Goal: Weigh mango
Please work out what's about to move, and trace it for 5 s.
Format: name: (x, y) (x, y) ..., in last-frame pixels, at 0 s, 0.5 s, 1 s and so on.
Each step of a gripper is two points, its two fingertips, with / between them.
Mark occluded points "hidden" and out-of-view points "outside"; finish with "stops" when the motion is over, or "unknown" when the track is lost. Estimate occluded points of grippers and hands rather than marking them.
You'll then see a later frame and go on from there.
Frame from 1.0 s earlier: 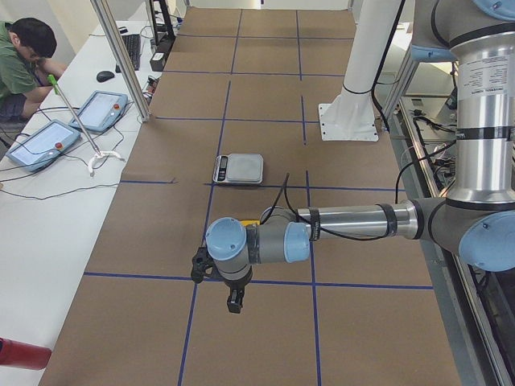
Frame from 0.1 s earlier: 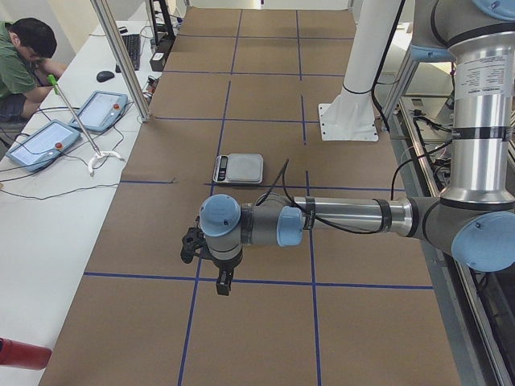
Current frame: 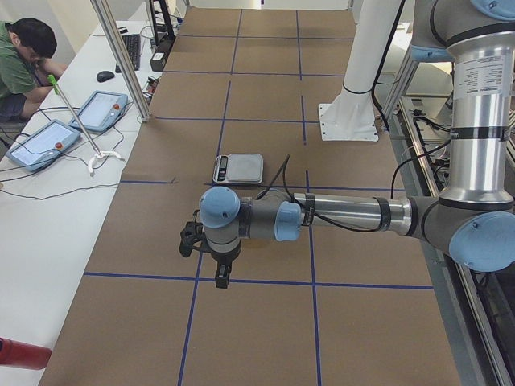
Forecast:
yellow mango: hidden (247, 229) (247, 229) (247, 229) (247, 225) (248, 220) (242, 203) (233, 178) (237, 168) stops
robot's left gripper: (224, 278)/(230, 249) (230, 238)/(230, 214) (236, 232)/(235, 211) (241, 235)/(240, 215) (243, 240)/(243, 220) (242, 234)/(242, 220) (240, 209)/(241, 196) (227, 182)/(227, 171) (235, 170)/(235, 159) (236, 170)/(235, 159) (234, 174)/(234, 160)

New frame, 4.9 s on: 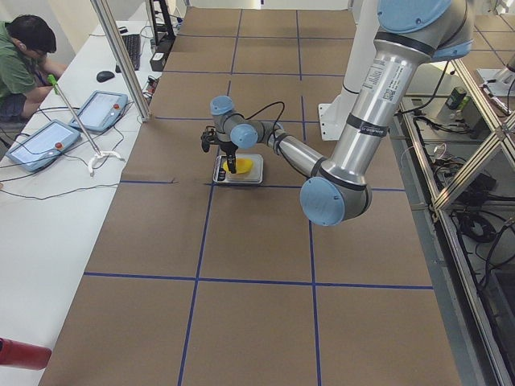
robot's left gripper: (234, 173)/(234, 162) (224, 171)/(225, 154) (201, 187)/(207, 169) (193, 246)/(203, 223) (212, 294)/(220, 265) (224, 298)/(231, 268) stops

